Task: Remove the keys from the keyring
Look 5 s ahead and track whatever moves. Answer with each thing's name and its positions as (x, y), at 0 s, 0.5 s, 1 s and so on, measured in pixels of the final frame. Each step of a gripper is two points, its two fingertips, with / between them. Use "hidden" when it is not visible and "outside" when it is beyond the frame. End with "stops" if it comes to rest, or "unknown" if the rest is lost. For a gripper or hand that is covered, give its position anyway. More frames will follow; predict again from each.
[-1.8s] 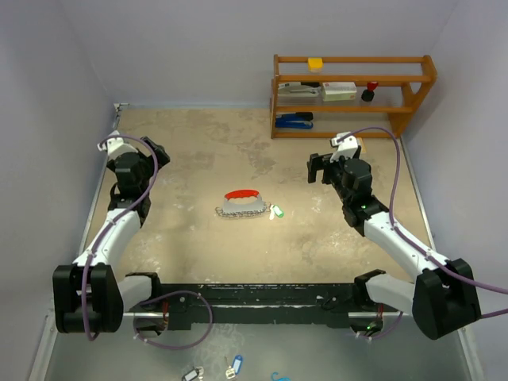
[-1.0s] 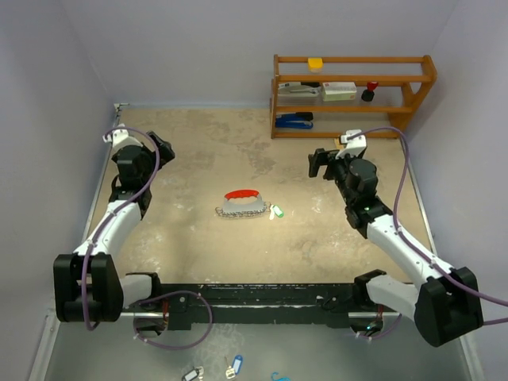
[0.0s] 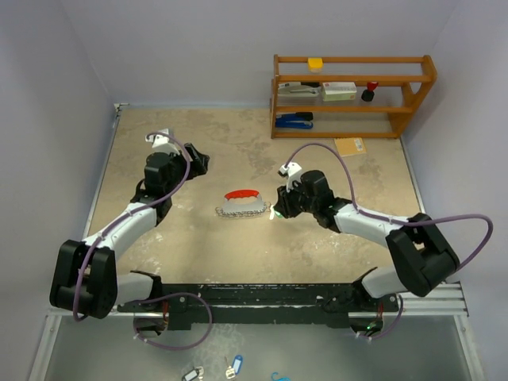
metal keyring holder with red handle: (242, 203) (242, 203) (242, 203) (242, 203) (242, 203) (242, 203) (249, 193) (258, 183) (260, 174) (255, 177) (257, 176)
key with green tag: (276, 212) (276, 212) (276, 212) (276, 212) (276, 212) (275, 211) (271, 191) (268, 173) (261, 160) (260, 165) (262, 165)
robot's left gripper: (187, 161)/(207, 157) (193, 161)/(206, 158) (201, 163)/(205, 163) (203, 164)/(205, 164) (204, 164)/(205, 164) (204, 164)/(205, 164) (209, 156)/(210, 155) (229, 134)/(230, 134) (237, 130)/(238, 130) (248, 146)/(249, 147) (252, 161)/(253, 162)
robot's right gripper: (275, 207)/(280, 203) (275, 207)/(279, 205) (272, 205)/(277, 202) (271, 206)/(276, 203) (270, 203)/(274, 201) (271, 203)/(272, 203) (270, 187)/(270, 187) (265, 158)/(265, 158) (258, 151)/(258, 151) stops

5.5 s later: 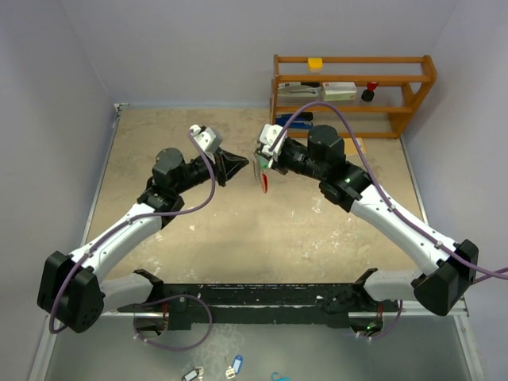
metal keyring holder with red handle: (260, 174) (259, 175) (255, 179) (255, 181) (256, 181) (249, 177) (244, 174) (235, 198) (221, 221) stops
key with green tag: (264, 164) (263, 164) (260, 166) (260, 166) (260, 165) (258, 165) (253, 164) (225, 197) (202, 233) (198, 239) (198, 239)
robot's left gripper: (247, 159)/(249, 161) (247, 159)/(249, 162) (247, 159)/(249, 163) (250, 158)/(251, 161) (253, 158)/(254, 159) (253, 156)/(254, 157) (242, 152)/(243, 153) (235, 147)/(236, 148) (213, 144)/(215, 144) (150, 150)/(151, 149) (129, 170)/(131, 168)
robot's right gripper: (256, 149)/(257, 149) (256, 149)/(256, 149) (253, 154)/(253, 153) (252, 154)/(252, 154) (251, 155)/(251, 154) (250, 153)/(250, 153) (248, 152)/(249, 152) (249, 155)/(252, 148) (248, 166)/(251, 161) (229, 216)/(232, 207) (207, 229)/(213, 215)

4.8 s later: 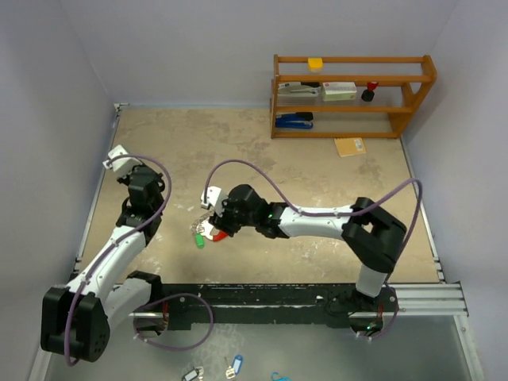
metal keyring holder with red handle: (218, 222) (218, 222) (218, 222) (221, 217) (224, 211) (230, 203) (229, 193) (220, 189) (232, 189) (238, 180) (241, 178)
key with green tag: (198, 239) (198, 239) (198, 239) (198, 235) (197, 230) (197, 228) hidden hidden hidden hidden hidden
robot's left gripper: (139, 164)/(141, 162) (126, 175)/(128, 173) (126, 177)/(128, 175) (126, 177)/(128, 175) (124, 176)/(126, 174) (125, 176)/(127, 174) (146, 157)/(147, 157) (185, 132)/(187, 132) (197, 112)/(197, 113) (228, 120)/(229, 121) (233, 130)/(234, 131)
robot's right gripper: (216, 226)/(221, 213) (202, 230)/(210, 215) (191, 233)/(201, 215) (193, 238)/(204, 222) (202, 233)/(210, 221) (214, 222)/(214, 222) (220, 178)/(220, 178) (230, 148)/(230, 148) (239, 135)/(239, 135) (237, 141)/(237, 140) (243, 139)/(243, 138)

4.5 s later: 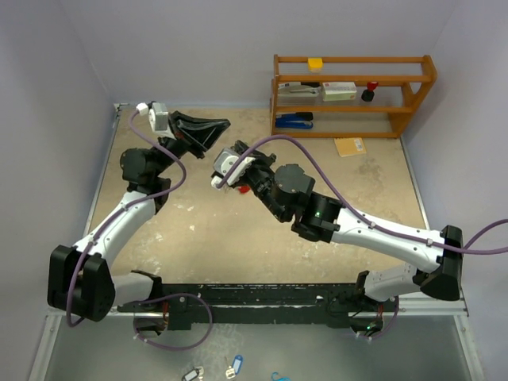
metal keyring holder with red handle: (238, 179) (241, 178) (244, 177) (246, 176) hidden hidden hidden (243, 152) (237, 148) hidden (209, 128)
key with green tag: hidden hidden hidden hidden hidden (253, 139) hidden hidden hidden (214, 136) (223, 138)
robot's left gripper: (228, 120)/(229, 121) (234, 131)/(234, 132) (238, 136)/(238, 138) (244, 142)/(244, 144) (244, 140)/(244, 141) (248, 141)/(249, 145) (248, 138)/(253, 155) (250, 147)/(250, 149) (240, 140)/(241, 141) (210, 118)/(211, 120) (218, 123)/(219, 125)
robot's right gripper: (237, 141)/(237, 141) (243, 138)/(243, 138) (241, 139)/(242, 139) (242, 138)/(242, 138) (242, 138)/(242, 138) (243, 139)/(243, 139) (237, 143)/(237, 142) (236, 144)/(236, 143) (241, 145)/(241, 145) (247, 141)/(267, 125) (238, 159)/(264, 136)

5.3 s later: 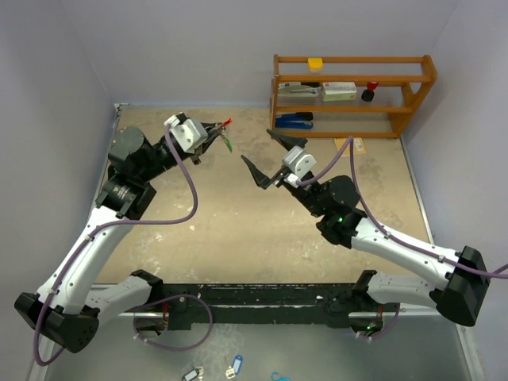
metal keyring holder with red handle: (216, 129) (219, 133) (219, 133) (220, 133) (221, 139) (229, 162) (239, 157) (255, 156) (257, 168) (247, 177) (248, 180)
key with green tag: (227, 144) (228, 148) (228, 146) (229, 144) (227, 141) hidden (250, 126) (256, 134) (255, 144) (249, 152) (248, 152)
robot's left gripper: (224, 125)/(225, 127) (226, 128)/(228, 130) (227, 130)/(229, 132) (228, 130)/(229, 132) (221, 127)/(223, 130) (221, 126)/(231, 142) (219, 126)/(231, 147) (215, 95)/(225, 104) (223, 97)/(229, 104) (240, 122)/(243, 130) (238, 139)/(240, 146)
robot's right gripper: (242, 154)/(266, 130) (229, 164)/(242, 144) (221, 150)/(231, 136) (222, 142)/(223, 141) (227, 137)/(227, 136) (239, 132)/(239, 132) (252, 122)/(253, 121) (259, 128)/(259, 128) (254, 145)/(254, 144) (247, 146)/(247, 146) (249, 141)/(249, 141)

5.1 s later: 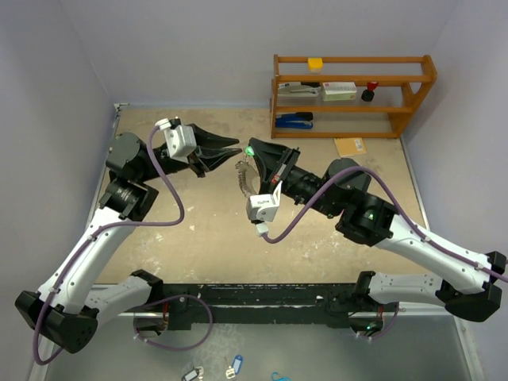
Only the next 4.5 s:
metal keyring holder with red handle: (250, 180) (252, 190) (246, 186) (239, 182) (235, 172) (237, 151) (237, 142) (237, 143) (239, 142) (242, 142)
key with green tag: (248, 152) (249, 153) (245, 150) (242, 146) (238, 138) (235, 118) (234, 108) stops
robot's left gripper: (239, 141)/(241, 147) (236, 139)/(238, 146) (237, 143)/(239, 149) (234, 136)/(238, 144) (220, 128)/(225, 134) (203, 118)/(210, 123) (207, 109)/(226, 124) (210, 103)/(228, 120) (217, 103)/(233, 118) (219, 101)/(233, 113)
robot's right gripper: (249, 140)/(250, 140) (250, 142)/(250, 141) (247, 139)/(248, 138) (243, 136)/(244, 135) (233, 122)/(233, 122) (236, 101)/(236, 101) stops

